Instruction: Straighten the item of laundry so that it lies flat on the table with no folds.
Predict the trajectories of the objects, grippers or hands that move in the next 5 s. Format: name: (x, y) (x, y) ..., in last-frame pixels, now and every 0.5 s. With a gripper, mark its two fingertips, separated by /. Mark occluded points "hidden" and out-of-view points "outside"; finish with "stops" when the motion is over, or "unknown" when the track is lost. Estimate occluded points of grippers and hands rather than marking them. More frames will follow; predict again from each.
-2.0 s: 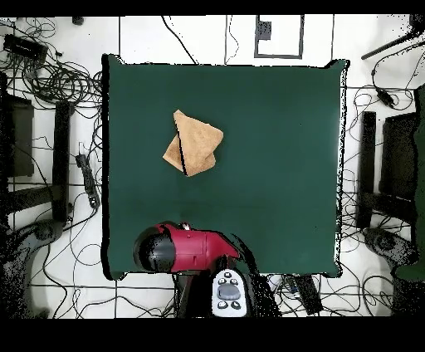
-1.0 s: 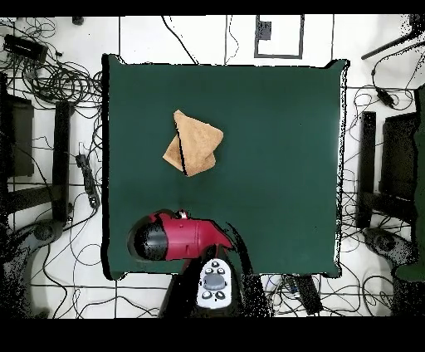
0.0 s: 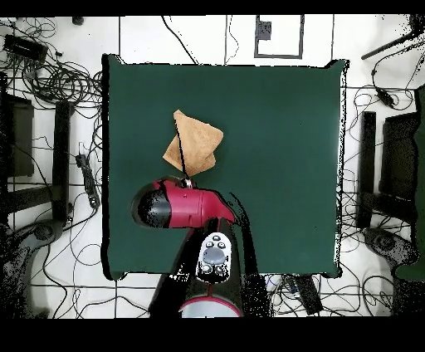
gripper: (178, 181)/(191, 180) (177, 165)/(191, 164) (177, 155)/(190, 153) (178, 150)/(192, 149) (179, 143)/(191, 141) (178, 136)/(191, 134) (179, 139)/(192, 138) (180, 141)/(192, 139) (180, 139)/(192, 138) stops

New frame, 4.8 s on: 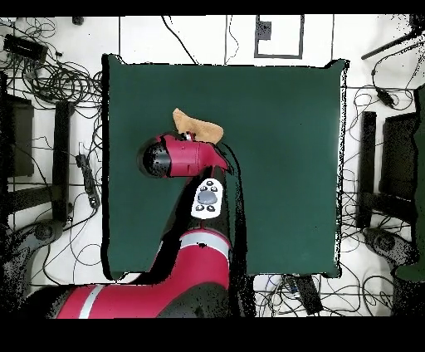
tan towel: (193, 142) (193, 142) (193, 141) (193, 141) (194, 142) (193, 144) (197, 147) (207, 151) (212, 152) (213, 154) (214, 156)
gripper: (180, 137)/(192, 135) (180, 136)/(192, 134) (186, 134)/(186, 134) (186, 134)/(186, 134) (188, 135)/(188, 135) (187, 138)/(187, 138) (193, 141)/(193, 141) (217, 148)/(217, 148) (223, 154)/(223, 154) (215, 160)/(215, 160) (216, 166)/(216, 166)

